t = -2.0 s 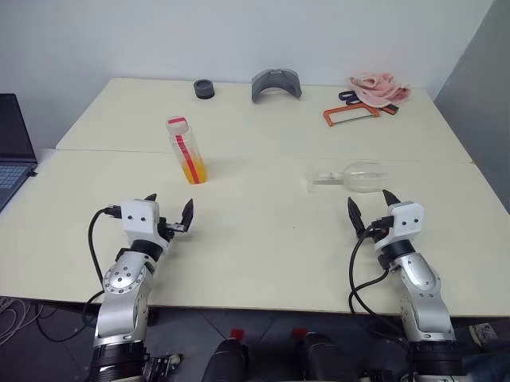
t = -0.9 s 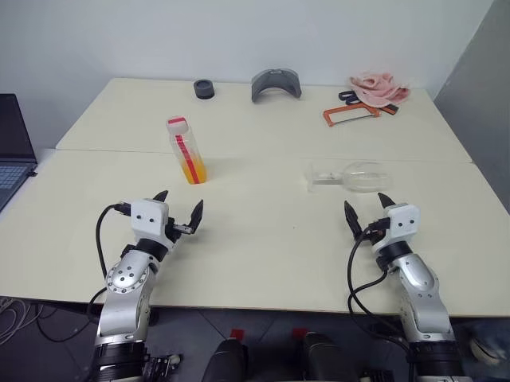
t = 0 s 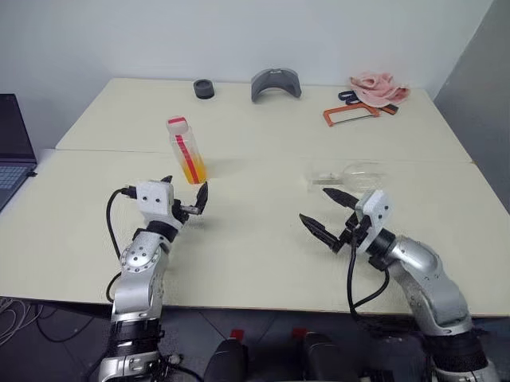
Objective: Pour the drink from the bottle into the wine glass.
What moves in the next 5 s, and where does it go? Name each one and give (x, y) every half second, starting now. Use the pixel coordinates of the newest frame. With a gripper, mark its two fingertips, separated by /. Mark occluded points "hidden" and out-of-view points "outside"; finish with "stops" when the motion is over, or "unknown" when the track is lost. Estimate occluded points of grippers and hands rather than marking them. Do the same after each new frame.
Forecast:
clear bottle of orange drink: (188, 153) (188, 153) (188, 153) (188, 153) (188, 153) (189, 151) (255, 174) (296, 205) (295, 210) (294, 209) (296, 215)
bottle cap with red stripe: (178, 124) (178, 124) (178, 124) (178, 124) (178, 124) (179, 123) (251, 145) (300, 180) (300, 186) (300, 185) (303, 192)
left gripper: (172, 175)/(207, 181) (166, 154)/(202, 157) (162, 141)/(201, 141) (161, 136)/(200, 134) (160, 133)/(199, 132) (168, 133)/(196, 131) (252, 150)/(272, 158) (309, 186)/(319, 207) (308, 193)/(316, 215) (308, 192)/(316, 213) (312, 197)/(318, 220)
right gripper: (299, 213)/(322, 189) (284, 216)/(303, 189) (280, 211)/(297, 181) (278, 209)/(296, 180) (278, 207)/(296, 179) (278, 206)/(296, 178) (293, 214)/(312, 183) (290, 204)/(313, 170) (276, 194)/(300, 164) (280, 188)/(293, 171) (287, 204)/(291, 177)

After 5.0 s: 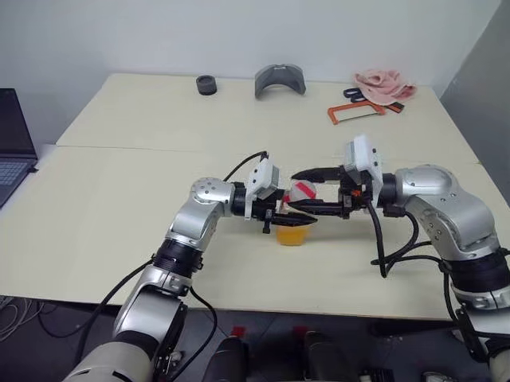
clear bottle of orange drink: (296, 215) (301, 199) (300, 200) (297, 201) (293, 201) (295, 197) (295, 198) (288, 204) (284, 208) (285, 204) (287, 200)
bottle cap with red stripe: (303, 192) (307, 171) (308, 174) (303, 177) (295, 176) (297, 172) (300, 173) (292, 183) (291, 185) (291, 179) (291, 174)
left gripper: (312, 197)/(318, 220) (316, 177)/(324, 197) (316, 180)/(323, 201) (311, 182)/(318, 204) (306, 183)/(314, 204) (308, 178)/(316, 197) (308, 180)/(316, 201) (302, 189)/(307, 210) (300, 193)/(305, 214) (300, 187)/(306, 208) (299, 182)/(305, 202)
right gripper: (287, 204)/(291, 177) (284, 182)/(314, 159) (283, 173)/(314, 156) (284, 175)/(301, 162) (282, 182)/(302, 162) (287, 177)/(318, 157) (283, 171)/(309, 156) (276, 189)/(288, 169) (296, 197)/(312, 162) (290, 186)/(313, 154) (283, 180)/(311, 150)

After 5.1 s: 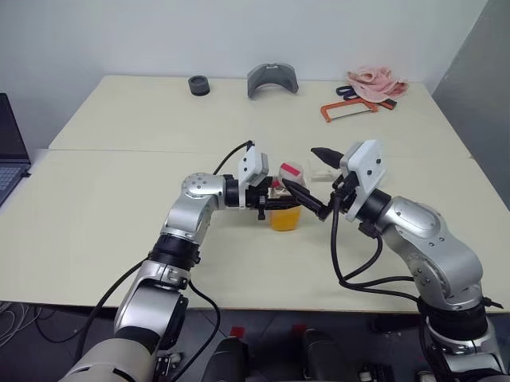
clear bottle of orange drink: (287, 199) (284, 201) (283, 200) (281, 197) (281, 202) (280, 203) (279, 203) (278, 205) (279, 205) (273, 199) (240, 181)
bottle cap with red stripe: (291, 173) (288, 175) (286, 175) (283, 172) (282, 176) (282, 177) (281, 177) (283, 178) (300, 171) (368, 211) (397, 246)
left gripper: (299, 181)/(305, 201) (296, 181)/(304, 201) (295, 181)/(302, 201) (293, 178)/(300, 198) (294, 184)/(300, 205) (293, 185)/(300, 206) (293, 186)/(300, 207) (292, 188)/(299, 209) (292, 188)/(299, 209) (284, 180)/(293, 199) (242, 161)/(258, 175)
right gripper: (281, 178)/(311, 150) (288, 180)/(316, 151) (289, 187)/(314, 156) (293, 193)/(314, 160) (280, 190)/(299, 158) (274, 187)/(291, 158) (271, 184)/(283, 165) (274, 186)/(285, 166) (291, 180)/(303, 163) (356, 218)/(377, 205) (343, 235)/(368, 215)

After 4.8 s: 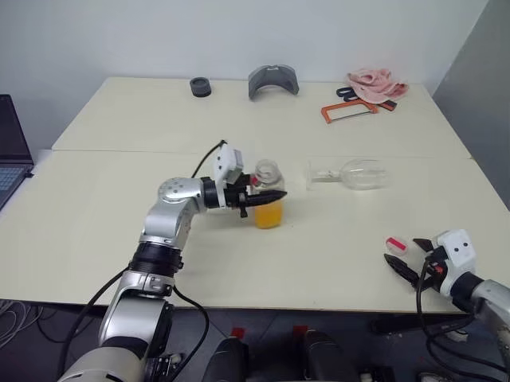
clear bottle of orange drink: (268, 195) (198, 161) (173, 157) (171, 158) (171, 158) (171, 158) (171, 158) (164, 160) (158, 162) stops
bottle cap with red stripe: (397, 246) hidden hidden hidden hidden hidden hidden hidden (386, 240) hidden (386, 240)
clear wine glass: (349, 177) (349, 177) (349, 177) (349, 177) (349, 177) (349, 177) (349, 177) (343, 174) (337, 172) (337, 156) (327, 157)
left gripper: (277, 174)/(288, 193) (188, 142)/(213, 148) (159, 137)/(185, 141) (154, 144)/(193, 149) (155, 169)/(192, 172) (165, 199)/(195, 206) (229, 215)/(241, 244) (235, 217)/(245, 247) (241, 219)/(248, 251) (235, 202)/(247, 231) (230, 193)/(245, 220)
right gripper: (383, 254)/(412, 240) (284, 208)/(303, 178) (238, 200)/(257, 172) (239, 208)/(257, 178) (257, 222)/(274, 193) (290, 236)/(310, 214) (310, 188)/(326, 201) (314, 174)/(326, 187) (318, 159)/(325, 174) (316, 158)/(322, 165) (310, 166)/(317, 168)

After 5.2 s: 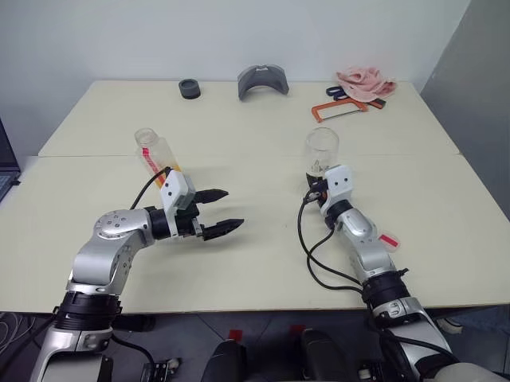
clear bottle of orange drink: (158, 162) (158, 162) (162, 162) (162, 162) (164, 161) (171, 158) (171, 158) (171, 158) (177, 153) (204, 126) (216, 115)
clear wine glass: (320, 163) (253, 165) (241, 172) (238, 173) (240, 173) (247, 172) stops
left gripper: (229, 193)/(245, 220) (206, 191)/(227, 214) (197, 182)/(221, 205) (196, 179)/(221, 200) (179, 181)/(208, 198) (142, 182)/(177, 187) (149, 166)/(183, 174) (155, 155)/(187, 164) (163, 145)/(190, 153) (190, 120)/(214, 130) (215, 104)/(225, 128)
right gripper: (306, 174)/(314, 172) (243, 178)/(250, 175) (231, 185)/(241, 181) (236, 205)/(256, 184) (266, 229)/(282, 201) (272, 245)/(284, 206) (268, 235)/(281, 196) (264, 227)/(280, 189) (266, 221)/(283, 184) (270, 197)/(293, 162) (283, 190)/(307, 158)

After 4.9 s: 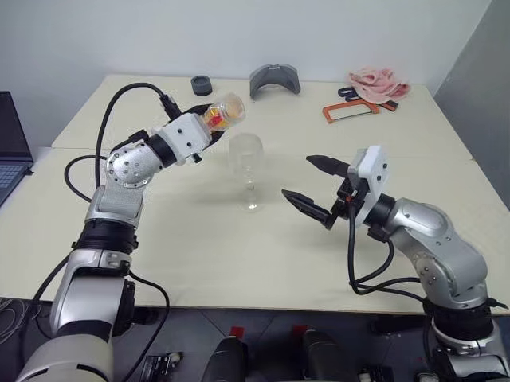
clear bottle of orange drink: (217, 115) (213, 115) (210, 105) (214, 109) (212, 103) (213, 95) (212, 94) (212, 92) (212, 92) (212, 93) (214, 95)
left gripper: (215, 104)/(226, 127) (217, 103)/(218, 131) (214, 95)/(214, 123) (220, 101)/(218, 128) (217, 93)/(216, 121) (219, 86)/(217, 115) (219, 85)/(216, 114) (218, 83)/(216, 113) (218, 83)/(216, 113) (218, 84)/(216, 114) (222, 86)/(218, 115)
right gripper: (281, 189)/(306, 158) (288, 190)/(311, 158) (287, 195)/(308, 162) (281, 196)/(302, 162) (279, 187)/(300, 153) (276, 189)/(295, 156) (275, 190)/(295, 157) (274, 190)/(294, 157) (273, 192)/(293, 159) (271, 195)/(291, 162) (271, 195)/(292, 163)

